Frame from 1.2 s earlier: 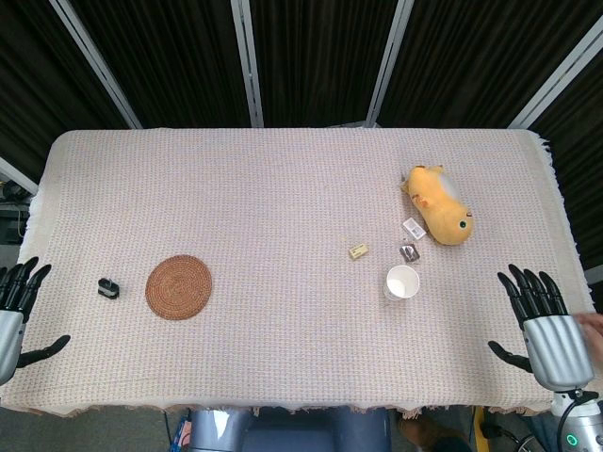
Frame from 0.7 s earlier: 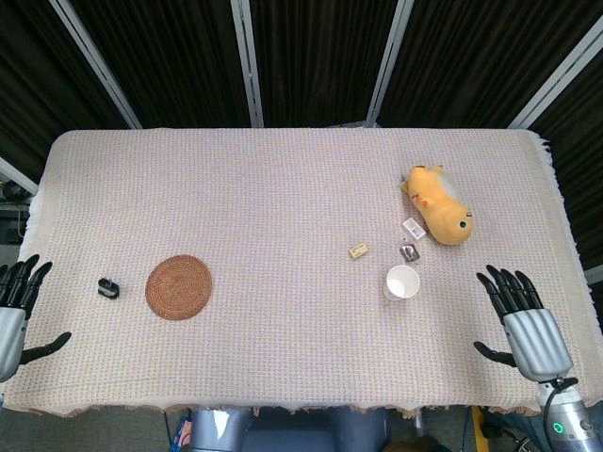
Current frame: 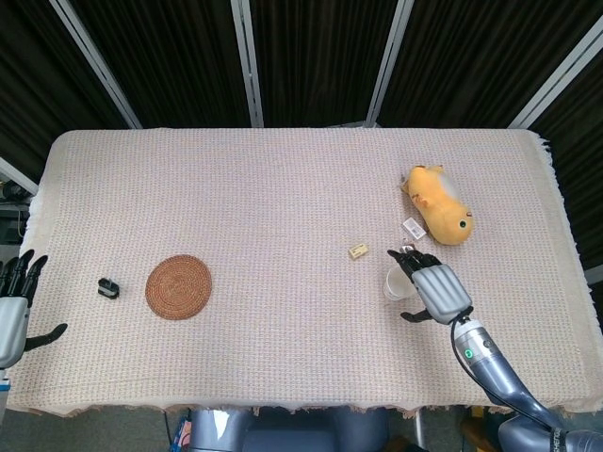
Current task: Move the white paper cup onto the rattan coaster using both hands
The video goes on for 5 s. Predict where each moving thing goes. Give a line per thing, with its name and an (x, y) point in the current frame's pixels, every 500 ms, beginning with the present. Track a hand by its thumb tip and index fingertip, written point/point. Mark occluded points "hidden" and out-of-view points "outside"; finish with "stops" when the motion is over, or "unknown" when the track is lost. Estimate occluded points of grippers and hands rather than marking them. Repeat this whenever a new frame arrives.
white paper cup: (401, 283) (401, 284) (379, 283) (325, 280) (292, 281) (290, 280) (290, 280) (290, 280) (290, 280) (290, 279) (267, 269)
left robot hand: (66, 326)/(47, 256) (67, 325)/(48, 257) (67, 324)/(47, 255) (63, 321)/(42, 252) (59, 318)/(37, 249) (77, 314)/(62, 245) (142, 309)/(148, 246) (241, 311)/(272, 265) (272, 300)/(300, 259) (285, 295)/(308, 258) (263, 282)/(282, 247)
right robot hand: (401, 315)/(388, 251) (394, 307)/(383, 258) (369, 297)/(359, 265) (321, 296)/(305, 264) (300, 299)/(273, 259) (349, 304)/(319, 248) (426, 309)/(412, 248) (463, 315)/(460, 251) (474, 308)/(477, 243) (478, 306)/(483, 240) (477, 306)/(482, 240)

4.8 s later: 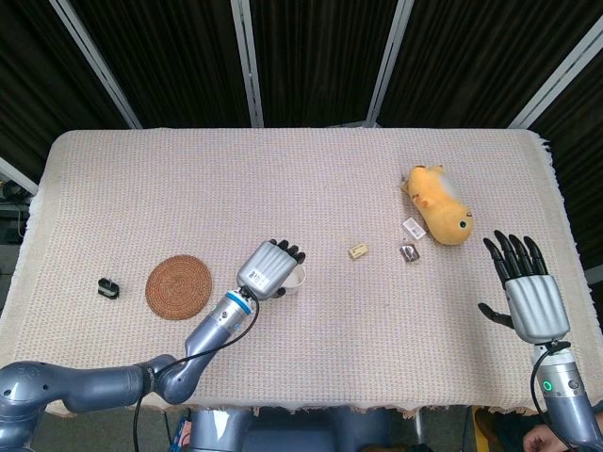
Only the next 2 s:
white paper cup: (289, 278) (234, 257) (181, 267) (169, 271) (169, 271)
left robot hand: (284, 290)/(304, 256) (232, 270)/(248, 233) (178, 282)/(191, 244) (168, 292)/(186, 238) (128, 292)/(125, 225)
right robot hand: (479, 305)/(484, 239) (475, 307)/(480, 242) (470, 311)/(473, 246) (471, 312)/(473, 246) (476, 312)/(482, 245)

